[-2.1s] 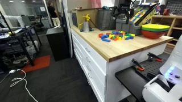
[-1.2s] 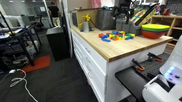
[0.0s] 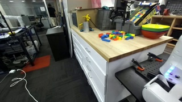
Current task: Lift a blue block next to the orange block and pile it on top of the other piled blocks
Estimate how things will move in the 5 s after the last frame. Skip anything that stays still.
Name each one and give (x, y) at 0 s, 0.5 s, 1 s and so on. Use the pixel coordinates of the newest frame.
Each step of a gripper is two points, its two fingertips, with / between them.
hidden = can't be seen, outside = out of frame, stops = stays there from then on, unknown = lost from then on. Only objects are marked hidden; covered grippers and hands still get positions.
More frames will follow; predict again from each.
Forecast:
blue block: (103, 37) (103, 37) (103, 37) (103, 37) (103, 37) (103, 37) (103, 37) (103, 37) (102, 37) (103, 35) (107, 30)
gripper: (122, 26)/(112, 25) (116, 27)/(107, 27) (111, 27)/(102, 27) (106, 28)/(98, 28) (104, 30)/(96, 30) (104, 32)/(96, 32) (105, 35)/(97, 35) (106, 38)/(99, 38) (104, 38)/(101, 38) (105, 35)/(102, 35) (108, 32)/(105, 32)

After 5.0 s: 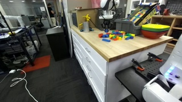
blue block: (107, 30) (111, 30) (113, 31) (115, 32) (118, 32) (119, 33) (120, 33) (120, 33) (121, 34) (120, 35) (118, 35)
gripper: (108, 32)/(105, 32) (112, 32)/(110, 32) (114, 32)/(112, 32) (117, 33)/(115, 33) (119, 33)/(118, 33) (120, 35)/(119, 34) (121, 35)/(119, 34) (122, 35)/(120, 34) (123, 35)/(121, 34) (124, 35)/(120, 34) (122, 31)/(116, 30)

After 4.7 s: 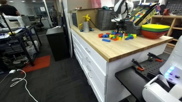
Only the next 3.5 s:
gripper: (123, 34)/(118, 33) (121, 30)/(114, 29) (119, 26)/(111, 25) (118, 23)/(110, 23) (120, 21)/(113, 22) (126, 19)/(119, 20) (129, 15)/(120, 16) (128, 11)/(118, 12)

